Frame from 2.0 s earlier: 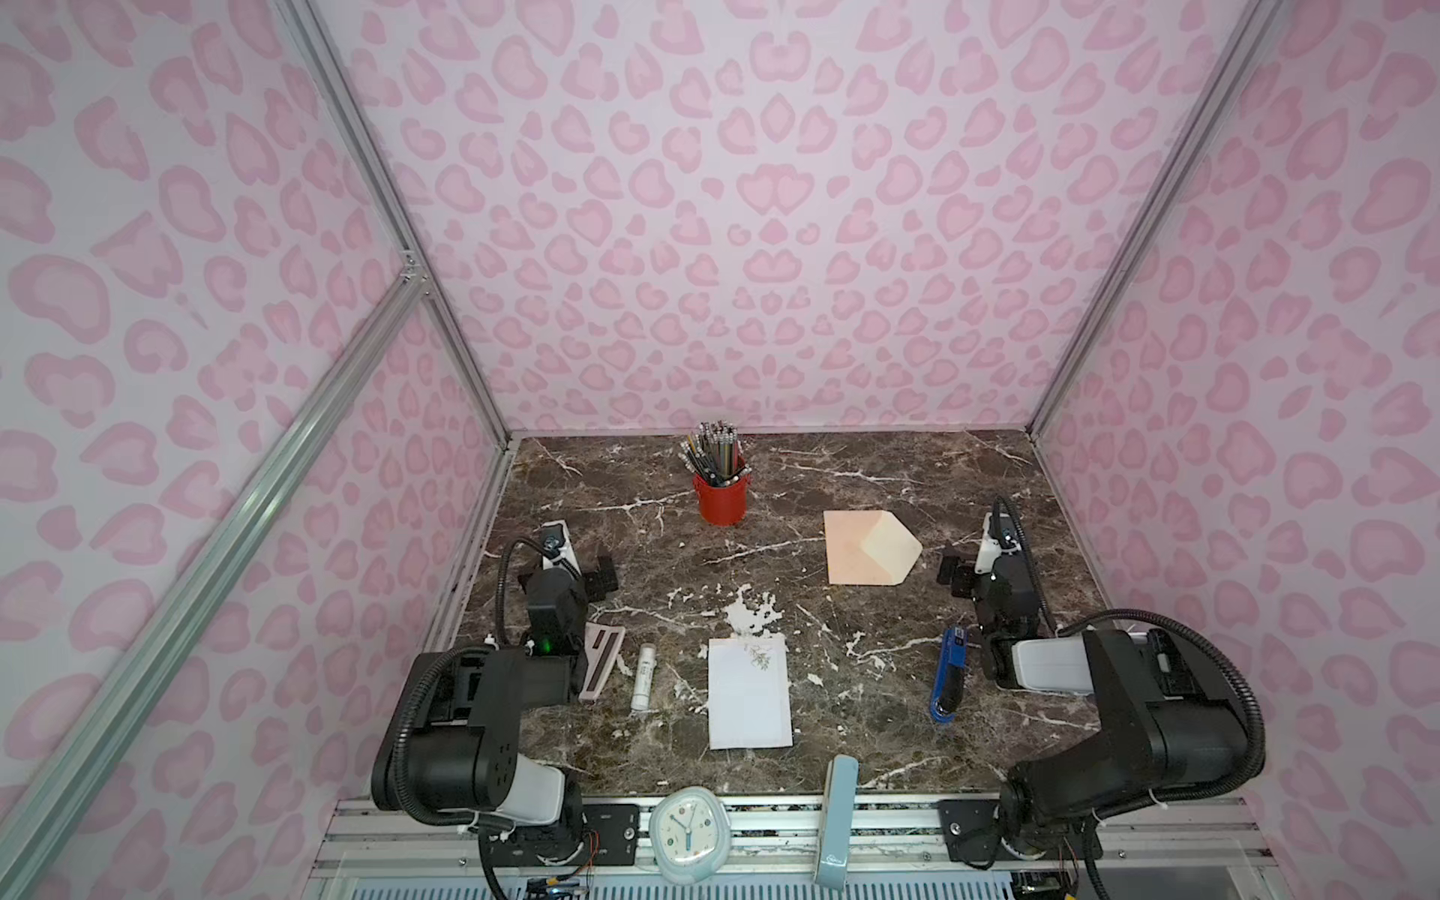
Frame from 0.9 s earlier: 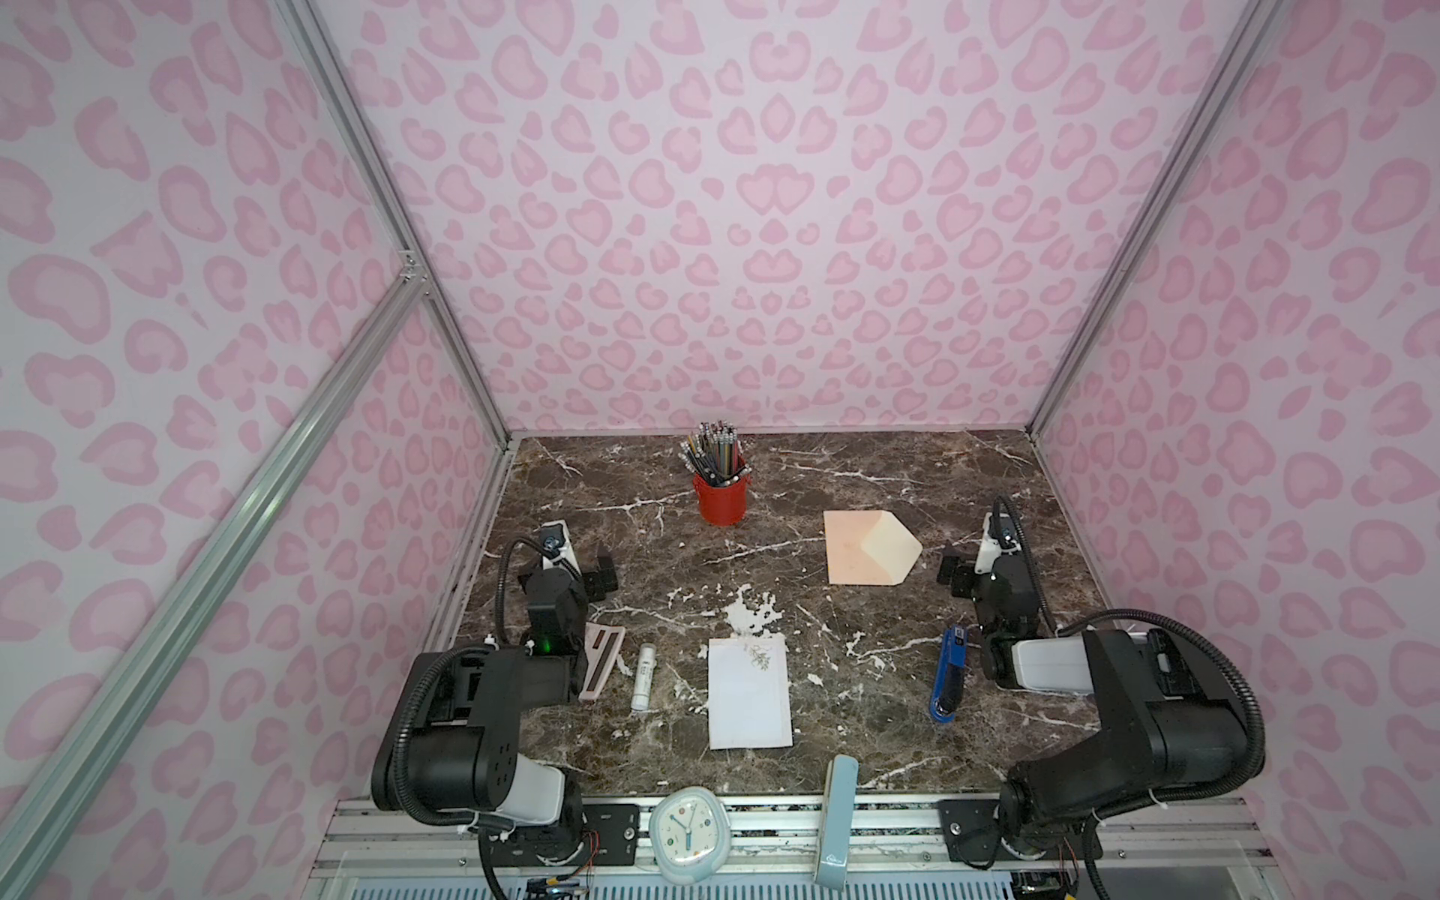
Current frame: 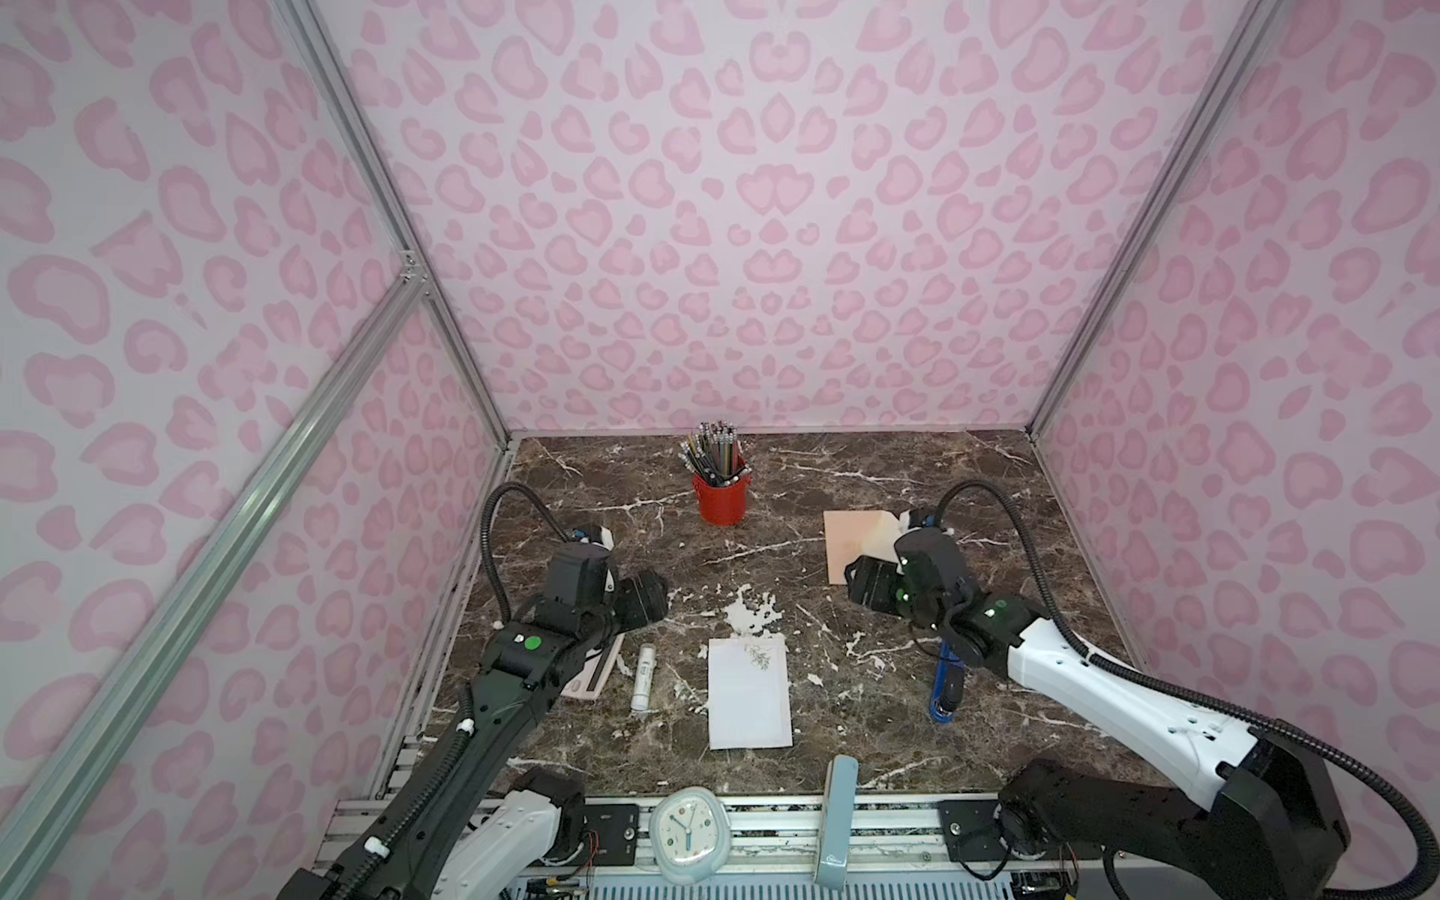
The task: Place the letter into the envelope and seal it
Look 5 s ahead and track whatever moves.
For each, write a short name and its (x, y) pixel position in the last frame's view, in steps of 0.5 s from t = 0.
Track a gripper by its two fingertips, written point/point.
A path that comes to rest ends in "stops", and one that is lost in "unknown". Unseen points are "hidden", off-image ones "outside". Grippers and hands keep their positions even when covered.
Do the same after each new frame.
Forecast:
robot's left gripper: (618, 597)/(665, 583) (657, 676)/(703, 664) (683, 708)/(730, 700) (691, 716)/(737, 707) (701, 711)/(745, 703) (705, 709)/(746, 701) (719, 705)/(759, 697) stops
robot's right gripper: (848, 570)/(895, 581) (798, 644)/(842, 654) (773, 672)/(810, 682) (768, 693)/(802, 704) (770, 702)/(796, 715) (774, 703)/(799, 717) (784, 701)/(810, 715) (794, 707)/(818, 719) (792, 710)/(811, 719) (801, 713)/(807, 716) (809, 718)/(810, 719)

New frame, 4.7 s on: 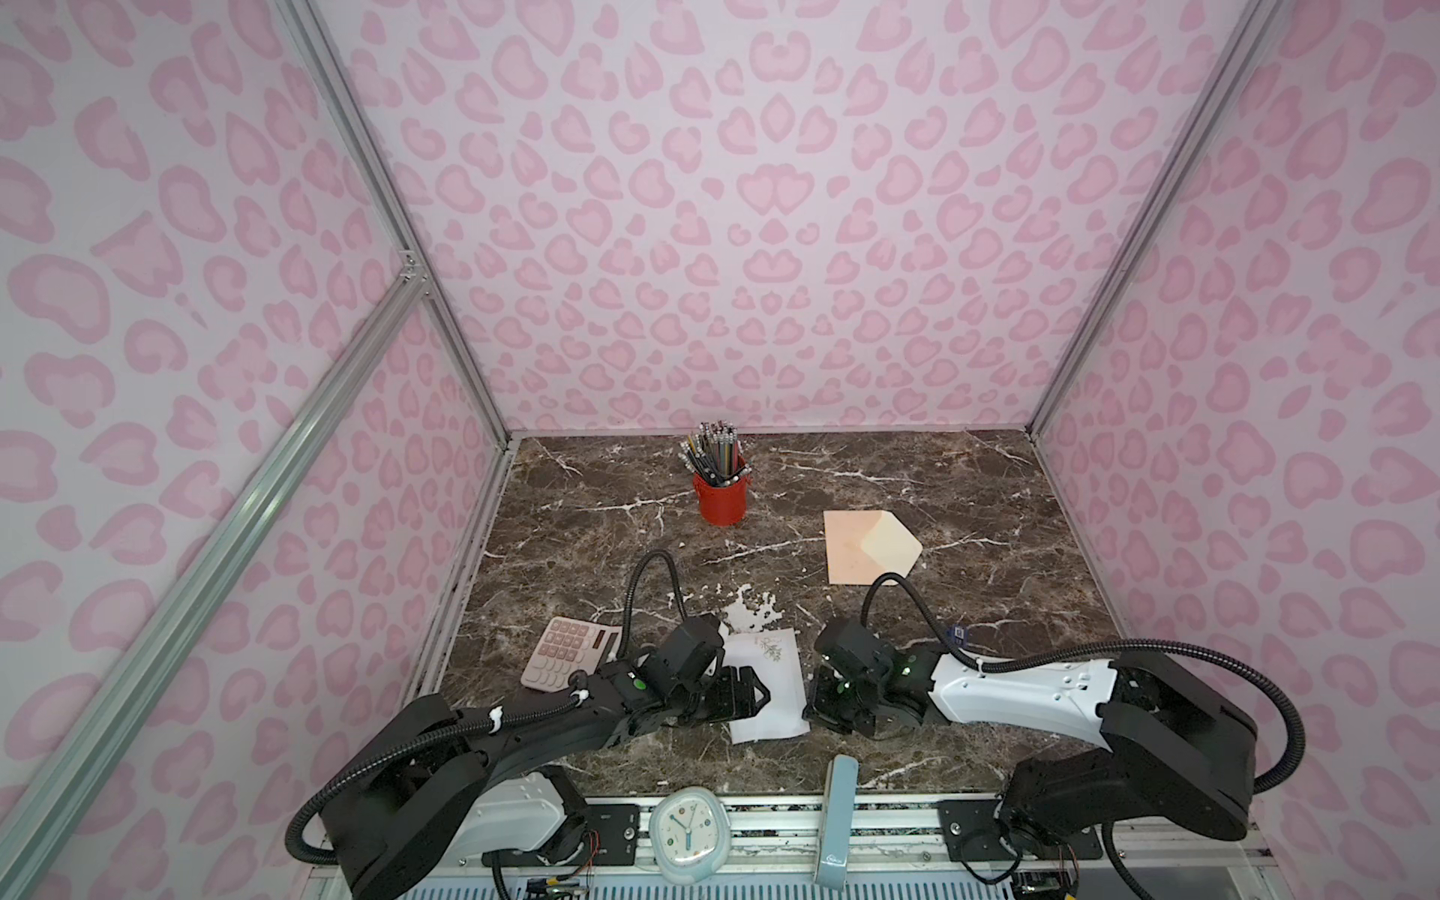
white letter paper: (765, 686) (761, 682) (761, 672) (769, 656) (789, 662) stops
robot's left gripper: (727, 705)/(767, 698) (725, 707)/(765, 699) (710, 693)/(757, 687) (686, 655)/(737, 661) (681, 620)/(732, 644) (698, 636)/(748, 654) (711, 663)/(748, 656) (728, 661)/(752, 652) (735, 661)/(755, 653) (743, 661)/(757, 655) (750, 655)/(756, 653)
robot's right gripper: (804, 715)/(809, 717) (809, 717)/(810, 717) (804, 688)/(805, 689) (811, 656)/(811, 656) (810, 624)/(810, 623) (847, 665)/(870, 663) (855, 660)/(858, 661) (840, 665)/(840, 665) (839, 677)/(840, 677) stops

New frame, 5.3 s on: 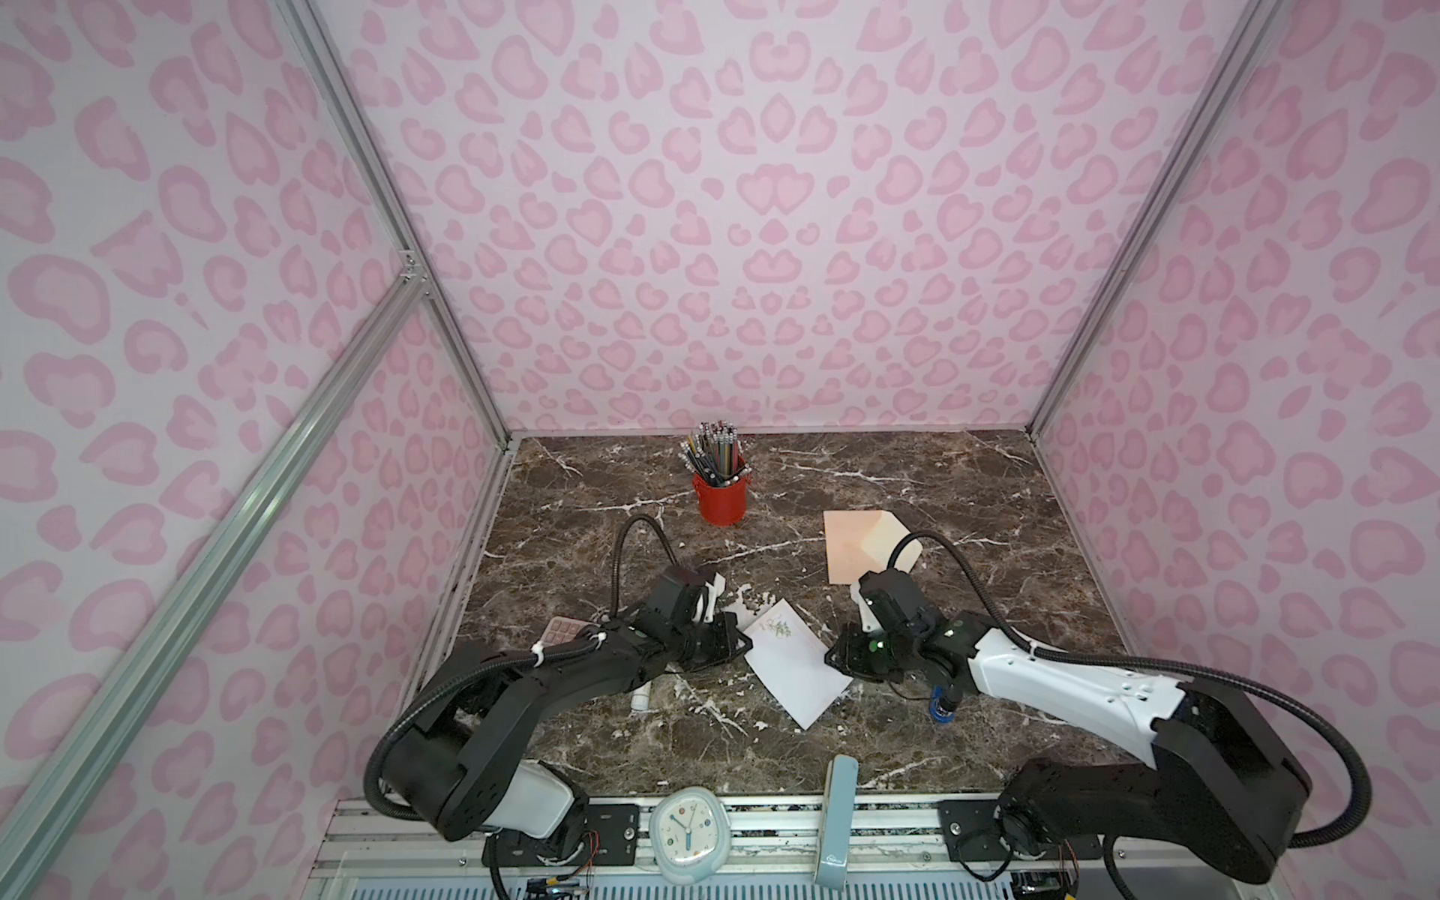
white letter paper: (794, 661) (753, 590) (742, 574) (748, 558) (754, 556) (767, 556) (780, 556) (785, 559) (790, 565) (814, 567) (803, 585)
robot's left gripper: (751, 644)/(751, 644) (725, 572)/(725, 572) (714, 570)/(714, 570) (715, 554)/(715, 554) (733, 550)/(733, 550) (726, 561)/(726, 561) (726, 564)/(726, 564) (730, 561)/(730, 561) (723, 573)/(732, 574) (661, 559)/(688, 556) (689, 583)/(710, 578)
robot's right gripper: (826, 659)/(835, 662) (844, 615)/(866, 621) (841, 594)/(857, 602) (796, 580)/(813, 596) (774, 572)/(777, 588) (796, 551)/(794, 565) (815, 561)/(814, 570) (815, 574)/(817, 579) (815, 572)/(815, 572) (846, 569)/(847, 569) (838, 584)/(838, 584)

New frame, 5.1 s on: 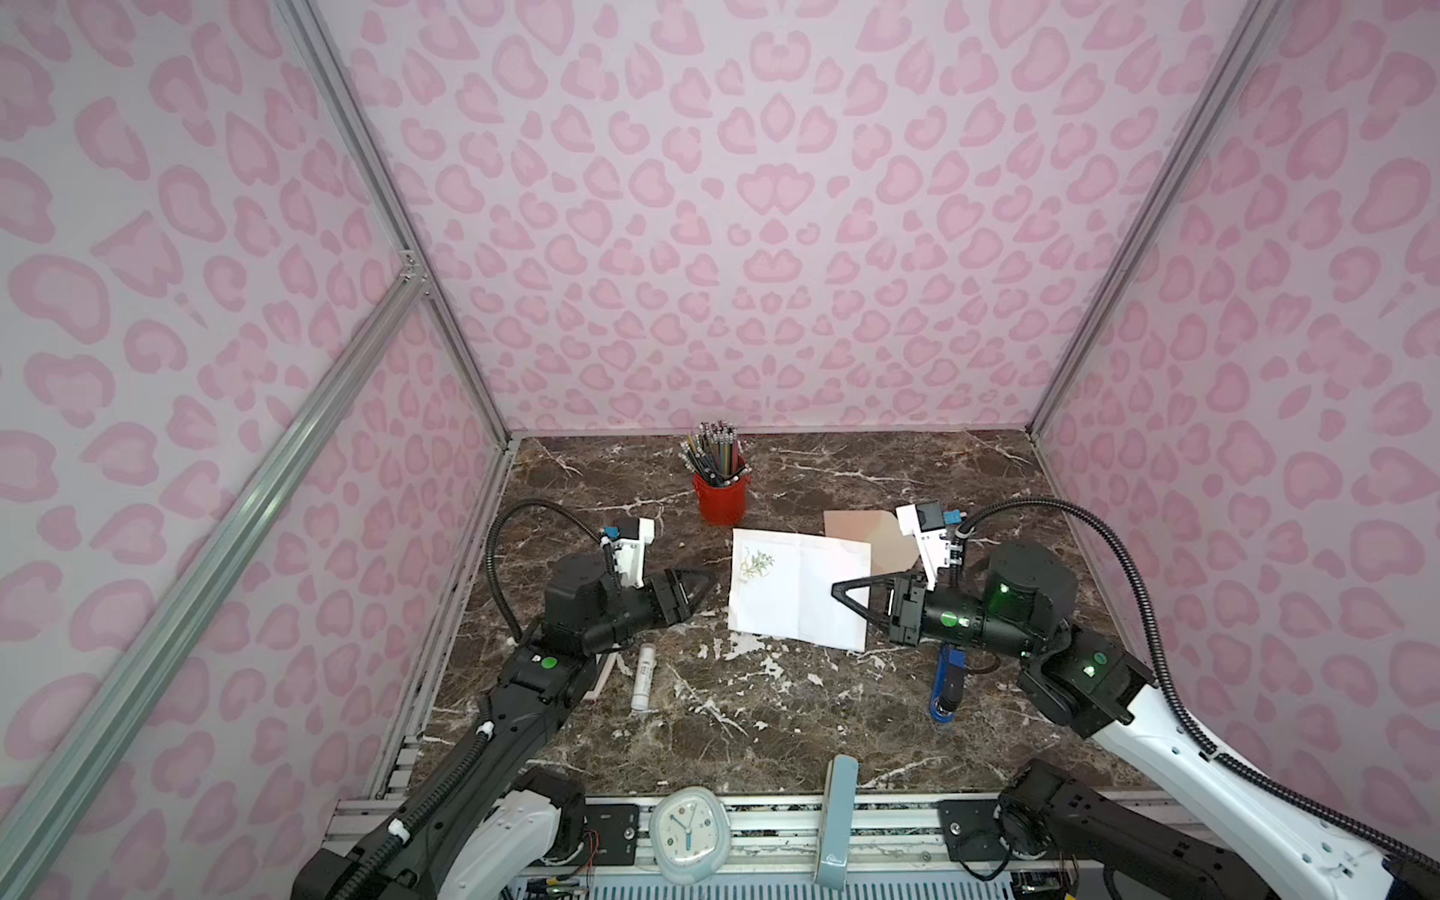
white letter paper: (799, 589) (783, 597) (784, 599) (786, 604) (780, 607) (774, 607) (771, 606) (759, 606) (757, 641) (761, 662) (758, 675)
robot's left gripper: (696, 578)/(716, 574) (719, 576)/(735, 579) (730, 587)/(746, 593) (741, 586)/(755, 594) (748, 586)/(758, 593) (751, 587)/(756, 591) (752, 590)/(753, 590) (739, 585)/(739, 585) (753, 628)/(753, 629) (764, 656)/(765, 656) (758, 667)/(758, 668)
robot's right gripper: (832, 589)/(832, 589) (814, 592)/(814, 592) (807, 592)/(807, 592) (795, 598)/(795, 598) (781, 601)/(781, 601) (774, 602)/(774, 601) (774, 605)/(781, 603) (837, 617)/(861, 596) (822, 644)/(838, 594) (795, 661)/(801, 610) (783, 678)/(783, 638)

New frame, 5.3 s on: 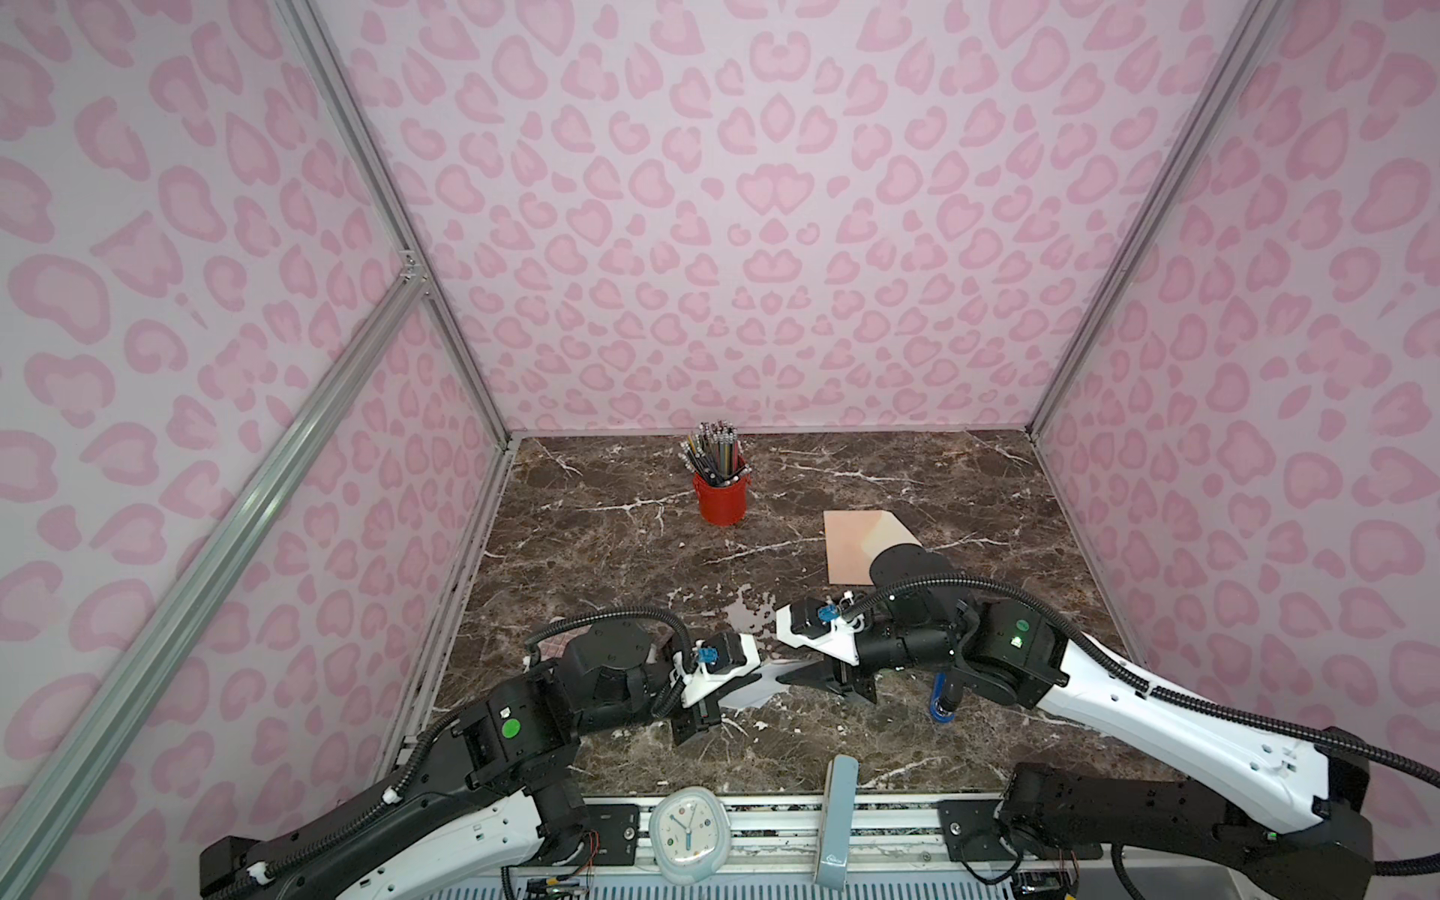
white letter paper: (756, 684) (758, 686) (766, 686) (765, 694) (768, 692) (773, 689) (772, 690) (775, 687) (779, 675) (782, 663) (787, 647)
robot's right gripper: (778, 678)/(777, 653) (780, 690)/(778, 665) (776, 678)/(776, 676) (773, 686)/(773, 683) (776, 684)/(775, 682) (782, 678)/(782, 676) (784, 676)/(784, 674) (785, 676)/(785, 667) (785, 669)/(785, 667) (797, 658)/(797, 657) (806, 653)/(806, 651)

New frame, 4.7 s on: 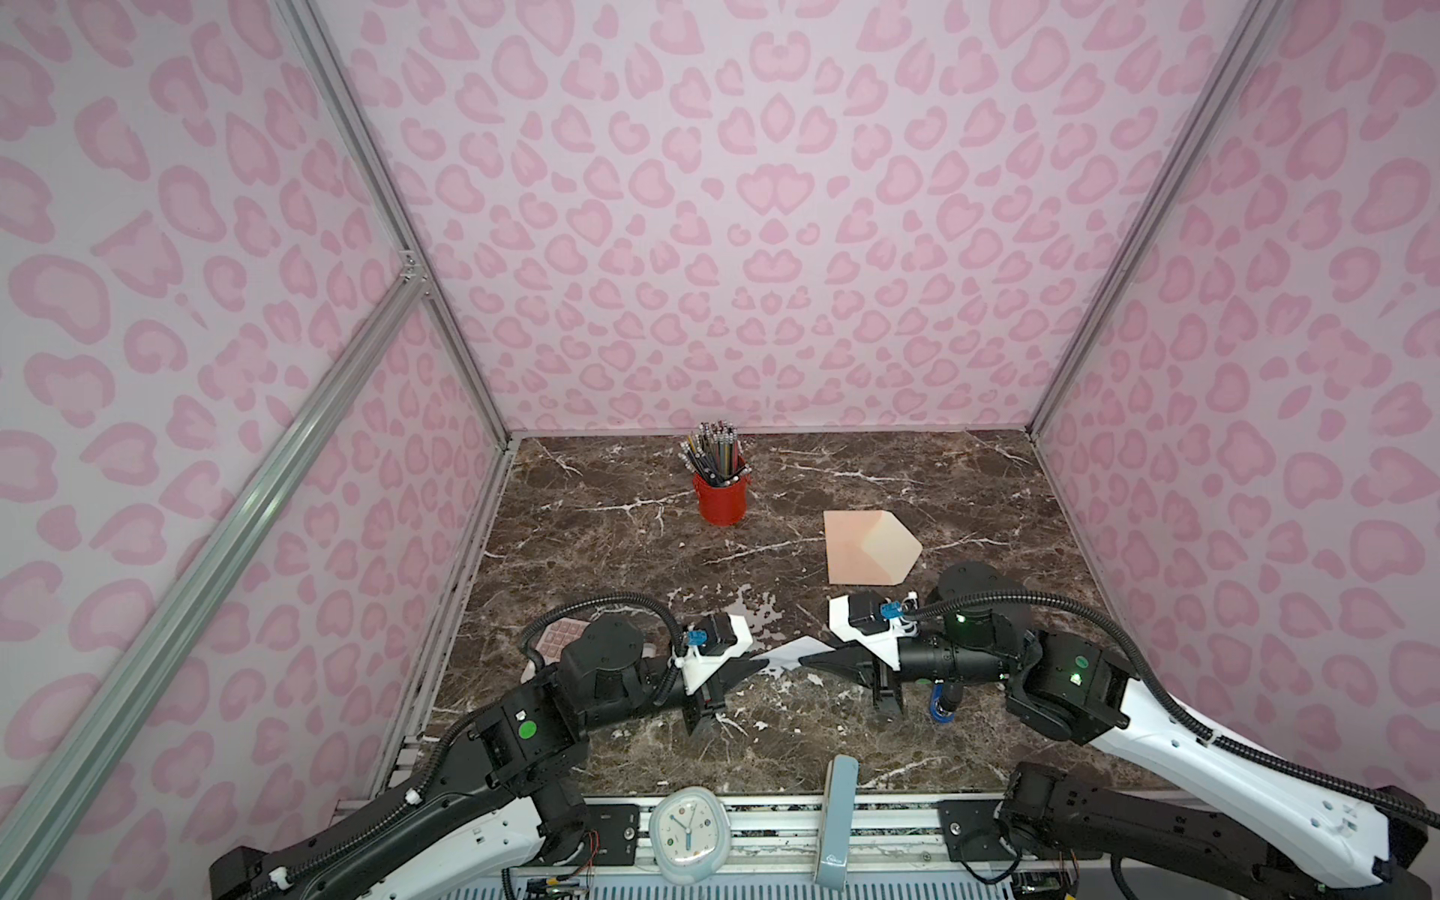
white letter paper: (783, 659) (789, 641) (794, 625) (794, 626) (792, 630) (792, 632) (792, 634) (793, 636) (795, 637) (796, 639) (785, 594)
robot's left gripper: (765, 658)/(767, 661) (763, 652)/(765, 660) (757, 633)/(758, 634) (757, 644)/(757, 645) (756, 650)/(756, 650) (754, 652)/(754, 652) (753, 649)/(753, 650) (754, 646)/(755, 647) (752, 646)/(752, 647) (747, 637)/(752, 648) (672, 573)/(719, 614)
robot's right gripper: (800, 658)/(801, 657) (806, 651)/(806, 649) (813, 664)/(819, 615) (794, 640)/(798, 582) (772, 648)/(769, 610) (761, 642)/(760, 640) (778, 630)/(778, 629) (792, 632)/(791, 627) (798, 634)/(797, 633) (809, 623)/(809, 622) (804, 579)/(805, 578)

